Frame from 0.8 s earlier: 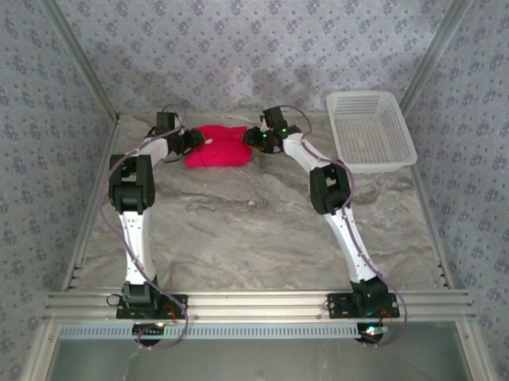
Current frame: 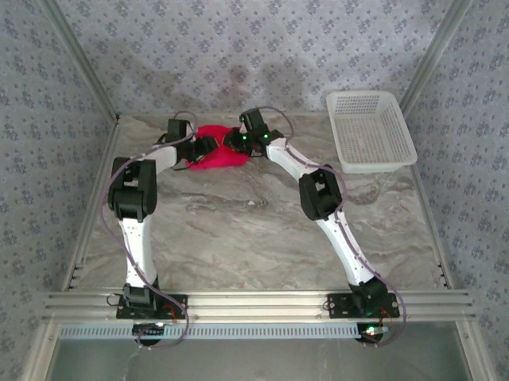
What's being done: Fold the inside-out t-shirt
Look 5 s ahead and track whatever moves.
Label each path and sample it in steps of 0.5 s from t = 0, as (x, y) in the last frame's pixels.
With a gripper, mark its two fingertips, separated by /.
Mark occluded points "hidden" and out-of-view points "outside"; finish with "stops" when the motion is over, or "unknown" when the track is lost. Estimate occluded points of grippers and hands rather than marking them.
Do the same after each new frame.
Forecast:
red t-shirt: (219, 147) (227, 172) (236, 197) (236, 197) (236, 197) (236, 192) (238, 187) (245, 183) (245, 183) (242, 174) (236, 154)
robot's left gripper: (207, 153)/(215, 146) (211, 164)/(217, 158) (214, 193)/(225, 187) (198, 193)/(211, 188) (208, 188)/(209, 188) (215, 169)/(216, 169) (214, 174)/(217, 173) (211, 172)/(217, 171) (183, 157)/(205, 150) (177, 176)/(202, 169) (180, 191)/(206, 186)
robot's right gripper: (225, 142)/(228, 144) (236, 162)/(239, 164) (249, 191)/(260, 193) (260, 193)/(275, 194) (263, 191)/(264, 191) (261, 187)/(262, 187) (266, 182)/(266, 182) (271, 180)/(274, 180) (250, 177)/(266, 178) (237, 174)/(250, 179) (225, 134)/(238, 141)

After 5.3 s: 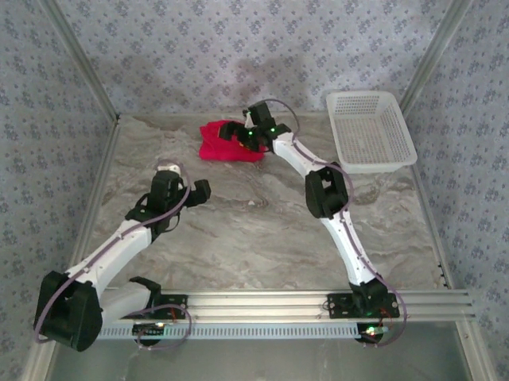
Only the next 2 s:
robot's left gripper: (178, 190)/(204, 184) (157, 177)/(186, 172) (149, 180)/(179, 178) (138, 189)/(166, 185) (141, 187)/(168, 183)
robot's right gripper: (221, 135)/(240, 143) (293, 141)/(323, 139) (351, 195)/(380, 201) (351, 186)/(379, 192) (341, 183)/(369, 185)

